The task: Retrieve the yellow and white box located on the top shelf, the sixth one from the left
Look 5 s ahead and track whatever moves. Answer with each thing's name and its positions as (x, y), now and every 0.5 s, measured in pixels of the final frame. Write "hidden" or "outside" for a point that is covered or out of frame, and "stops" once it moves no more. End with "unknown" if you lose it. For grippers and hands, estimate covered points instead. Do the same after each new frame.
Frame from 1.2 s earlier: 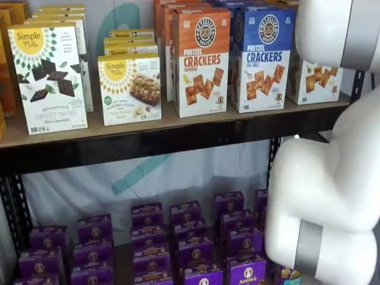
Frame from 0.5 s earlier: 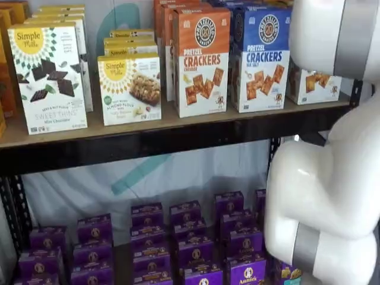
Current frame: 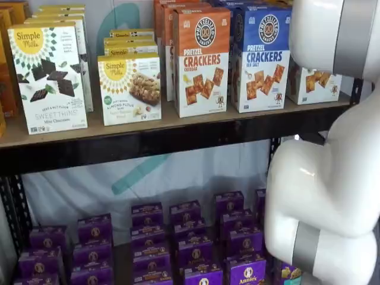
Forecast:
yellow and white pretzel crackers box: (317, 55) (317, 55) (317, 55) (317, 55) (317, 55) (318, 55) (318, 55) (319, 55) (323, 56) (328, 57) (334, 59)

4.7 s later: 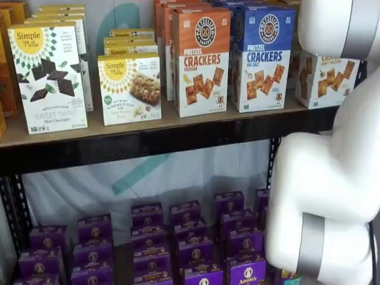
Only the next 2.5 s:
yellow and white pretzel crackers box: (330, 58) (337, 61) (338, 66) (336, 74) (332, 84) (328, 90)

